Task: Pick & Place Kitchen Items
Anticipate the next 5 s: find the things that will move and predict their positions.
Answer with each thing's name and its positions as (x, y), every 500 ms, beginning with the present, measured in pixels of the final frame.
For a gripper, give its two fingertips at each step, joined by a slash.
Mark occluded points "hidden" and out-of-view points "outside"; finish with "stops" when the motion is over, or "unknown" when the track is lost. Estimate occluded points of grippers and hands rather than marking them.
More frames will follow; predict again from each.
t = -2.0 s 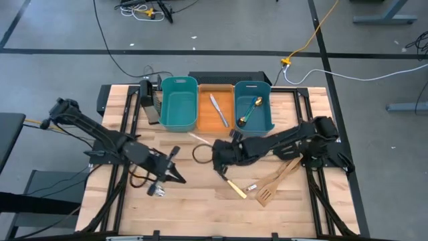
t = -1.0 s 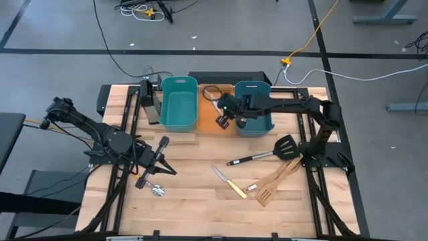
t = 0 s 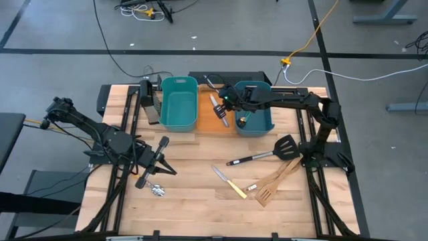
silver table knife: (215, 90) (219, 107) stops
robot's right gripper: (225, 101)/(225, 101) (224, 101)/(225, 100) (221, 105)/(222, 104) (219, 134)/(220, 133) (234, 167)/(235, 166) (239, 193)/(239, 192) (238, 203)/(238, 201) (237, 205)/(239, 199) (236, 197)/(239, 191) stops

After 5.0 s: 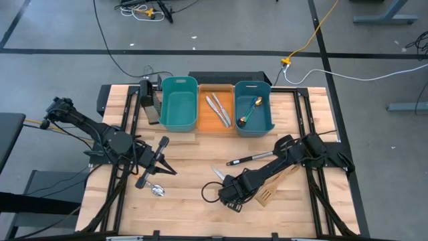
yellow-handled knife: (228, 182) (227, 183) (225, 171) (221, 149) (219, 129) (218, 107) (217, 92) (216, 87) (215, 87) (215, 87) (217, 106)
robot's right gripper: (238, 196)/(241, 190) (241, 194)/(242, 191) (238, 185)/(240, 182) (237, 163)/(239, 160) (234, 145)/(236, 142) (229, 123)/(232, 121) (228, 110)/(230, 108) (225, 103)/(227, 101) (221, 104)/(224, 102) stops

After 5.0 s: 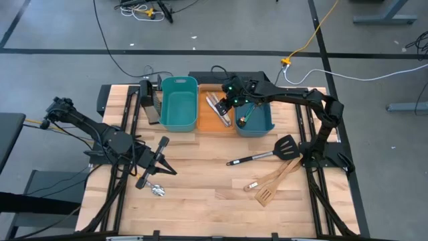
robot's left gripper: (177, 174)/(176, 175) (177, 174)/(176, 175) (177, 174)/(176, 175) (169, 178)/(168, 179) (156, 172)/(155, 173) (148, 179)/(147, 180) (143, 184)/(143, 185) (147, 185)/(145, 189) (151, 184)/(147, 192) stops
robot's right gripper: (220, 105)/(225, 101) (222, 114)/(225, 111) (227, 134)/(229, 131) (227, 150)/(228, 148) (227, 158)/(228, 155) (226, 156)/(227, 153) (224, 156)/(225, 153) (224, 156)/(225, 153) (224, 157)/(225, 154) (224, 160)/(225, 157) (223, 162)/(224, 159)

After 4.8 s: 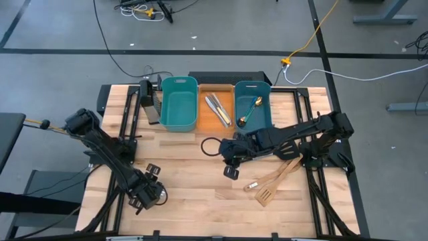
metal spoon with wooden handle: (148, 184) hidden hidden hidden hidden hidden (196, 160) (198, 150) (203, 144) (207, 143) (209, 143)
robot's left gripper: (153, 185)/(149, 192) (154, 183)/(150, 190) (153, 185)/(153, 186) (154, 186)/(153, 187) (172, 185)/(172, 185) (189, 175)/(189, 175) (203, 160)/(203, 160) (201, 147)/(201, 147) (209, 143)/(209, 143) (213, 141)/(213, 141) (213, 140)/(213, 141)
robot's right gripper: (224, 162)/(225, 158) (223, 163)/(224, 159) (222, 161)/(223, 157) (222, 161)/(223, 157) (222, 160)/(223, 156) (226, 159)/(226, 155) (222, 150)/(223, 146) (216, 149)/(217, 145) (214, 150)/(215, 145) (216, 143)/(217, 139) (215, 142)/(216, 137)

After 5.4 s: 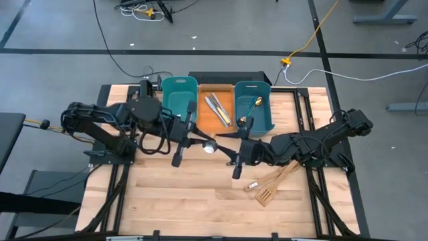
metal spoon with wooden handle: (211, 143) (219, 149) (219, 146) (219, 142) (232, 131) (248, 116) (257, 104) (257, 99) (256, 101) (254, 110) (253, 111)
robot's left gripper: (215, 141)/(215, 141) (222, 147)/(222, 147) (223, 147)/(223, 147) (223, 141)/(222, 143) (207, 135)/(206, 137) (200, 138)/(199, 140) stops
robot's right gripper: (214, 144)/(216, 135) (213, 145)/(217, 132) (215, 140)/(216, 137) (216, 139)/(216, 137) (228, 128)/(229, 126) (249, 110)/(250, 108) (254, 99)/(256, 97) (255, 99)/(257, 98) (253, 102)/(254, 102) (253, 110)/(256, 108) (251, 110)/(254, 109)

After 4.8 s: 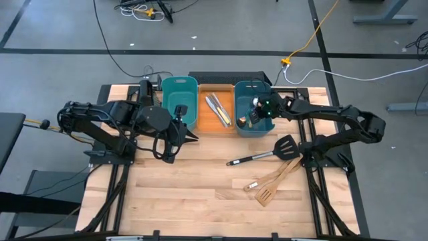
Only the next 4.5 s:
robot's right gripper: (253, 111)/(256, 109) (243, 113)/(245, 111) (240, 125)/(240, 123) (241, 154)/(241, 152) (248, 176)/(247, 176) (247, 180)/(247, 180) (259, 169)/(259, 167) (263, 162)/(264, 157) (264, 161)/(266, 154) (265, 159)/(267, 153)

